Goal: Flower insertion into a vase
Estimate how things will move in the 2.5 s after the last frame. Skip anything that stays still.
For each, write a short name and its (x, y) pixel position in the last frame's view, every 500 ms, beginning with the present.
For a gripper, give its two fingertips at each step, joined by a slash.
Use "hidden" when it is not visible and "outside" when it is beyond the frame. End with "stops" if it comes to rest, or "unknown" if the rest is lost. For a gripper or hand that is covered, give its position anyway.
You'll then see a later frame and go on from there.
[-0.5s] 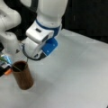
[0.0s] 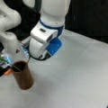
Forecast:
red flower with green stem: (30, 56) (31, 54) (31, 53) (32, 53) (33, 55) (32, 56)
gripper: (40, 57)/(51, 47) (43, 49)/(54, 40) (45, 46)/(56, 36) (48, 44)/(59, 34) (52, 44)/(63, 34) (55, 45)/(66, 35)

